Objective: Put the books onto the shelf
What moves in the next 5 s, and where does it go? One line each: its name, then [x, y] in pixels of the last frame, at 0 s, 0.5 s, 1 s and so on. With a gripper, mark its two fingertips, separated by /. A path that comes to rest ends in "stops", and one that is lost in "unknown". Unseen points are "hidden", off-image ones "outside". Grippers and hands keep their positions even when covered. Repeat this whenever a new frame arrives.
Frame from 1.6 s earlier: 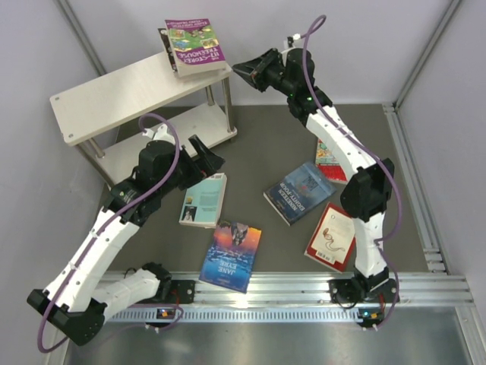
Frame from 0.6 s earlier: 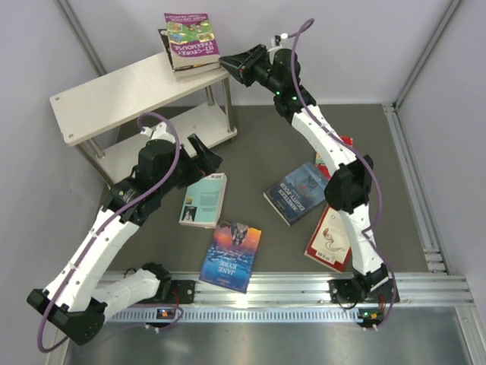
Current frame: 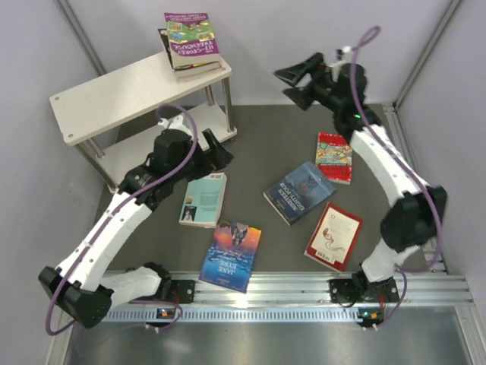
dark blue Nineteen Eighty-Four book: [300, 193] [300, 193] [300, 193] [304, 194] [301, 193] [292, 186] [283, 178] [274, 171] [256, 167] [209, 133] [141, 90]
robot's left gripper: [209, 167]/[232, 157] [253, 179]/[274, 170] [269, 179]/[289, 170] [279, 196]/[297, 185] [279, 200]/[297, 189] [259, 185]/[275, 174] [259, 185]/[265, 170] [252, 176]/[252, 168] [250, 174]/[251, 172] [203, 134]/[207, 133] [133, 101]/[138, 98]
robot's right gripper: [274, 74]/[282, 91] [335, 156]/[349, 175] [325, 184]/[339, 202] [316, 177]/[324, 190] [316, 180]/[317, 181] [303, 160]/[304, 161] [302, 152]/[301, 154] [294, 155]/[292, 157] [280, 156]/[279, 158] [285, 147]/[278, 165] [287, 158]/[281, 176]

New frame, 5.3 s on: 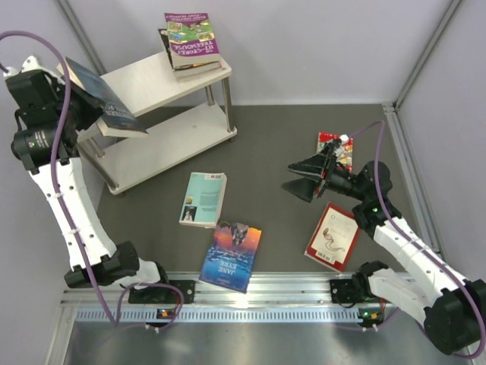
blue and orange Jane Eyre book: [231, 256] [231, 256] [231, 256] [231, 256] [231, 256] [231, 256] [231, 256] [234, 255] [245, 253] [253, 242] [250, 212]
robot's left gripper: [100, 106]/[104, 102] [90, 99]/[92, 94] [77, 118]/[91, 97] [56, 134]/[75, 108] [58, 146]/[80, 116] [138, 194]/[160, 173] [178, 244]/[201, 229] [209, 261]/[231, 252] [228, 253]/[229, 253] [217, 248]/[235, 236] [223, 224]/[239, 212]
robot's right gripper: [287, 166]/[282, 183] [285, 166]/[281, 184] [283, 168]/[280, 186] [281, 175]/[282, 192] [271, 198]/[281, 213] [259, 241]/[279, 250] [253, 254]/[274, 264] [236, 252]/[254, 265] [238, 250]/[251, 263] [251, 248]/[256, 250] [250, 215]/[252, 218]

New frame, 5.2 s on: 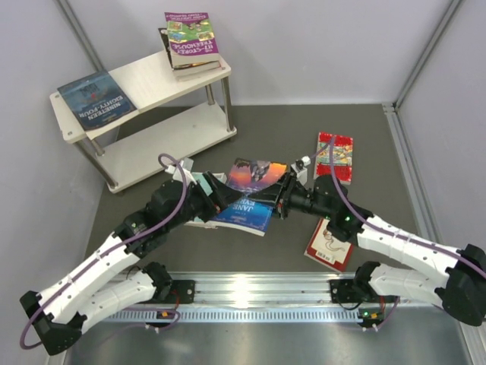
blue and orange Jane Eyre book: [248, 196] [251, 186] [253, 176] [250, 169] [234, 168] [194, 152] [148, 107] [123, 95] [158, 123] [164, 140] [167, 154]
robot's left gripper: [229, 207]/[245, 196] [232, 189]/[238, 184] [223, 192]/[238, 180] [232, 175]/[238, 169] [211, 162]/[217, 158] [180, 147]/[188, 143] [120, 116]/[128, 111] [89, 91]/[98, 85] [150, 98]/[164, 97] [245, 136]/[252, 142] [157, 151]/[166, 149]
robot's right gripper: [247, 197]/[248, 201] [252, 189]/[250, 193] [255, 175]/[253, 180] [256, 168]/[254, 173] [268, 155]/[259, 177] [279, 156]/[267, 177] [282, 163]/[270, 183] [279, 169]/[268, 189] [279, 174]/[271, 193] [274, 182]/[273, 201] [270, 179]/[270, 197]

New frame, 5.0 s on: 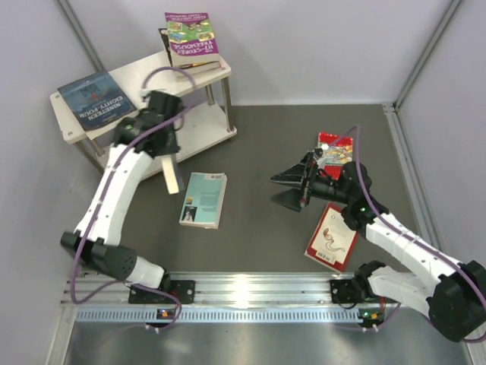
dark blue Nineteen Eighty-Four book: [96, 100] [96, 100] [96, 100] [91, 101] [85, 102] [80, 103] [74, 104] [78, 98] [83, 92] stops
blue and orange Jane Eyre book: [169, 156] [147, 130] [126, 104] [113, 107] [100, 111] [88, 115] [67, 119] [68, 105] [75, 97] stops
robot's left gripper: [162, 149]/[171, 148] [171, 137]/[179, 135] [98, 96]/[108, 91] [87, 77]/[98, 71] [54, 102]/[60, 93] [60, 137]/[60, 127] [48, 146]/[45, 137] [48, 128]/[45, 119] [65, 123]/[63, 103] [71, 129]/[75, 98] [78, 155]/[88, 124]
robot's right gripper: [270, 179]/[270, 197] [267, 180]/[268, 198] [269, 181]/[270, 198] [270, 187]/[272, 204] [273, 193]/[275, 209] [267, 197]/[272, 213] [265, 195]/[271, 211] [266, 194]/[272, 210] [267, 193]/[273, 209] [269, 197]/[274, 212] [270, 200]/[275, 216]

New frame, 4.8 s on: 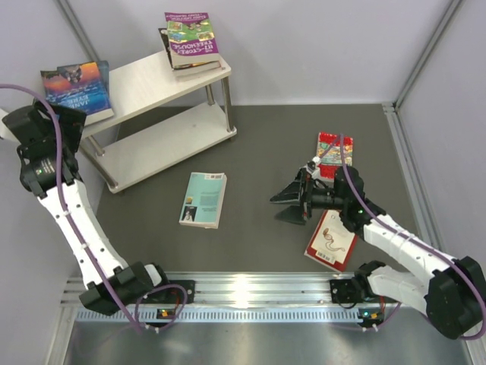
teal book with yellow front cover: [204, 200] [204, 200] [204, 200] [204, 200] [214, 194] [223, 197] [230, 205] [240, 201] [243, 200] [246, 201] [249, 199]
robot's left gripper: [72, 142]/[80, 111] [111, 186]/[126, 159] [163, 209]/[183, 193] [179, 220]/[200, 207] [197, 212]/[218, 201] [204, 214]/[224, 202] [215, 199]/[242, 204] [223, 210]/[248, 224] [230, 211]/[251, 228] [244, 219]/[249, 224] [241, 214]/[246, 218]
robot's right gripper: [270, 200]/[275, 215] [265, 201]/[273, 217] [252, 199]/[268, 211] [235, 196]/[252, 206] [214, 192]/[230, 201] [230, 203]/[232, 204] [239, 207]/[242, 209] [249, 200]/[252, 202] [250, 204]/[253, 206] [252, 205]/[255, 207] [244, 202]/[263, 214]

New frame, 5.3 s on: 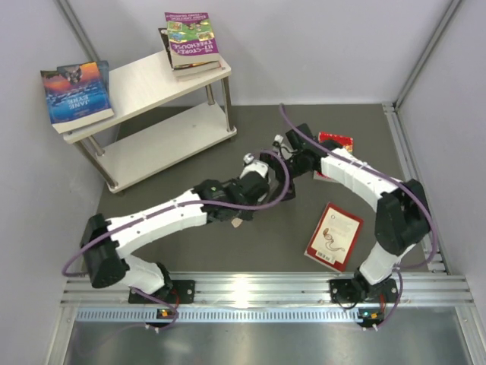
teal book with yellow front cover: [249, 198] [239, 170] [199, 87] [142, 41] [86, 45] [70, 66] [59, 82] [65, 84] [67, 86] [73, 87] [77, 87]
robot's left gripper: [240, 206]/[247, 209] [228, 186]/[234, 184] [200, 109]/[205, 105] [162, 56]/[168, 51] [95, 76]/[100, 68] [66, 105]/[64, 98] [72, 98]/[68, 92] [73, 97]/[68, 91] [78, 94]/[57, 68] [82, 92]/[58, 64] [79, 94]/[52, 65]
robot's right gripper: [250, 191]/[269, 202] [277, 196]/[296, 208] [279, 200]/[298, 211] [279, 203]/[298, 214] [278, 206]/[297, 217] [278, 208]/[297, 218] [277, 207]/[296, 219] [273, 206]/[291, 217] [274, 211]/[293, 223] [277, 217]/[295, 229] [281, 226]/[299, 237]

